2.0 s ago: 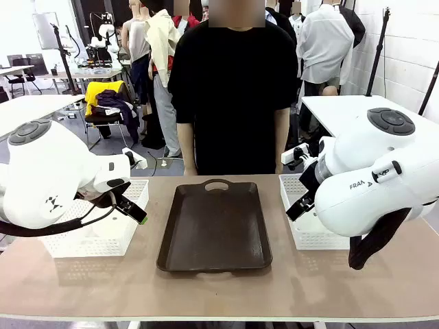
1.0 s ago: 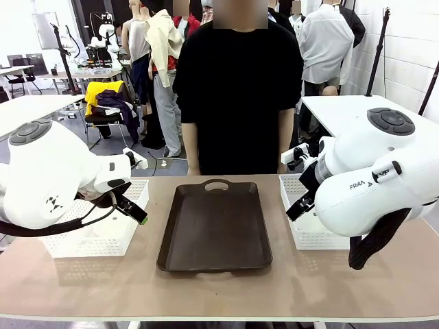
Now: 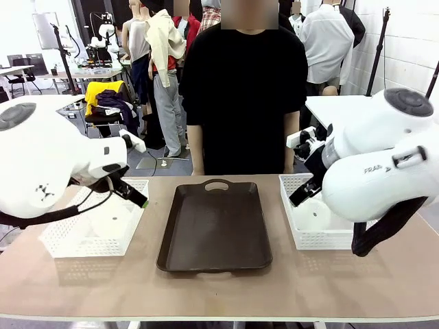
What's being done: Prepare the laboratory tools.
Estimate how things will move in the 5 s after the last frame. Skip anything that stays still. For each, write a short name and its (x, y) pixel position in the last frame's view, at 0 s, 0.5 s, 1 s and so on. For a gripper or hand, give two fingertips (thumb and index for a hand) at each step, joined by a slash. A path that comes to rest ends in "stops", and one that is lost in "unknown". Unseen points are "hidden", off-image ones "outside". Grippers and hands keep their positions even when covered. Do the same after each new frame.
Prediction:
hand on the left: (204, 186)/(200, 195) (204, 186)/(201, 195) (205, 186)/(202, 195) (206, 186)/(202, 195) (207, 185)/(203, 194) (209, 183)/(206, 193) (212, 185)/(208, 194) (213, 186)/(209, 195) (213, 187)/(209, 196) (209, 184)/(206, 193) (203, 183)/(200, 192)
hand on the right: (285, 180)/(287, 190) (285, 180)/(288, 190) (285, 180)/(288, 189) (285, 180)/(288, 189) (286, 178)/(289, 188) (293, 166)/(297, 174) (300, 145)/(309, 152) (298, 151)/(314, 171) (296, 151)/(313, 171) (291, 151)/(309, 171) (288, 149)/(307, 170)
robot's left gripper: (145, 205)/(123, 191) (135, 169)/(112, 163) (98, 128)/(85, 137) (77, 134)/(75, 153) (73, 154)/(75, 176) (76, 158)/(82, 183) (64, 142)/(84, 171) (46, 135)/(78, 168) (67, 149)/(86, 182) (73, 152)/(85, 187) (73, 154)/(85, 188)
robot's right gripper: (317, 188)/(293, 203) (334, 173)/(310, 176) (335, 167)/(328, 152) (339, 180)/(340, 156) (333, 184)/(332, 159) stops

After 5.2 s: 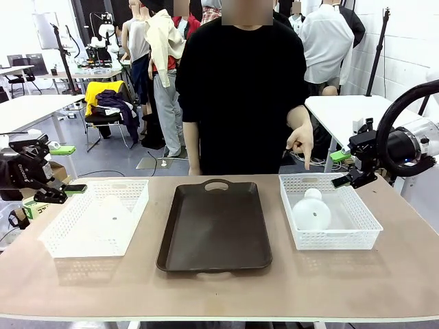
hand on the left: (201, 183)/(198, 192) (197, 185)/(194, 194) (191, 187)/(188, 196) (187, 189)/(184, 198) stops
hand on the right: (287, 148)/(307, 169) (285, 147)/(305, 169) (281, 147)/(301, 168) (280, 147)/(300, 168) (280, 146)/(299, 166) (278, 145)/(298, 165) (276, 147)/(293, 164) (270, 154)/(281, 165) (266, 169)/(271, 178) (266, 178)/(269, 187) (267, 179)/(270, 188)
robot's right gripper: (333, 185)/(331, 160) (333, 185)/(331, 160) (335, 171)/(330, 148) (329, 140)/(303, 126) (339, 168)/(308, 161) (335, 175)/(305, 166) (333, 188)/(304, 179) (327, 194)/(301, 185) (326, 202)/(300, 194) (325, 205)/(303, 198) (323, 205)/(308, 200)

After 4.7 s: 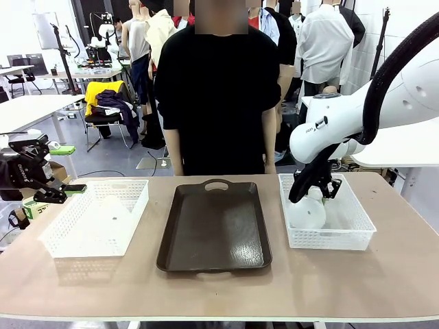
translucent conical flask: (307, 210) (307, 209) (307, 209) (307, 209) (309, 208) (319, 202) (327, 195) (330, 190) (332, 188) (333, 188) (322, 175)
hand on the left: (185, 188)/(181, 197) (186, 188)/(182, 197) (186, 188)/(182, 197) (186, 188)/(182, 197) (185, 187)/(181, 196) (186, 182)/(182, 192) (187, 176)/(185, 186) (187, 171)/(189, 180) stops
robot's right gripper: (322, 205)/(306, 200) (324, 205)/(309, 200) (324, 205)/(309, 200) (324, 205)/(309, 200) (324, 204)/(309, 200) (333, 194)/(316, 191) (344, 181)/(326, 179) (342, 181)/(324, 178) (340, 180)/(322, 178) (341, 181)/(322, 178) (318, 163)/(299, 162)

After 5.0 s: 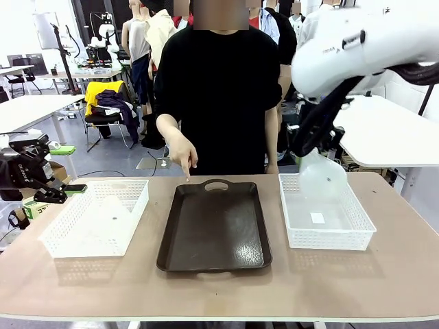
translucent conical flask: (322, 175) (279, 165) (244, 171) (234, 179) (233, 180) (233, 180) (233, 180) (234, 181) (233, 184) stops
hand on the left: (185, 169)/(187, 181) (166, 168)/(172, 177) (162, 160)/(159, 162) (168, 145)/(152, 121) (178, 136)/(157, 105) (176, 138)/(157, 107) (176, 142)/(158, 111) (175, 144)/(157, 114) (174, 145)/(158, 116) (166, 156)/(159, 130) (156, 167)/(160, 152)
robot's right gripper: (318, 163)/(299, 162) (265, 143)/(248, 146) (229, 158)/(214, 162) (220, 168)/(206, 172) (220, 168)/(207, 172) (220, 169)/(206, 173) (220, 169)/(206, 173) (221, 169)/(208, 173) (220, 173)/(206, 178) stops

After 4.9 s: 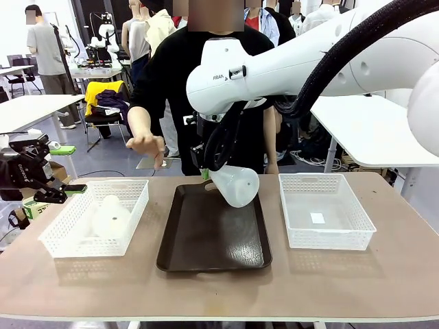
translucent conical flask: (233, 184) (233, 184) (233, 184) (231, 183) (226, 180) (221, 176) (210, 169) (198, 164) (204, 169) (204, 175) (206, 179)
hand on the left: (157, 169)/(160, 149) (153, 159)/(157, 166) (149, 150)/(153, 183) (170, 180)/(171, 172) (176, 173)/(173, 172) (182, 166)/(176, 171) (188, 172)/(184, 180) (192, 180)/(188, 190) (194, 180)/(191, 189) outside outside
robot's right gripper: (219, 173)/(206, 177) (219, 173)/(206, 177) (219, 173)/(206, 177) (219, 173)/(206, 177) (219, 173)/(206, 177) (207, 167)/(195, 171) (191, 150)/(184, 154) (176, 143)/(176, 148) (181, 149)/(182, 153) (183, 157)/(187, 161) (194, 154)/(200, 161)

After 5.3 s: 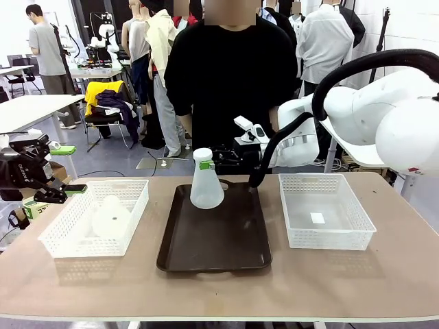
hand on the left: outside outside outside outside outside outside outside outside outside (193, 166)/(188, 170) (183, 152)/(178, 155)
robot's right gripper: (195, 158)/(199, 166) (196, 166)/(199, 173) (198, 166)/(200, 173) (201, 163)/(206, 175) (201, 161)/(206, 173) (201, 162)/(206, 173) (203, 161)/(208, 172) (223, 148)/(223, 160) (260, 142)/(255, 154) (290, 135)/(280, 146) (291, 136)/(281, 147)

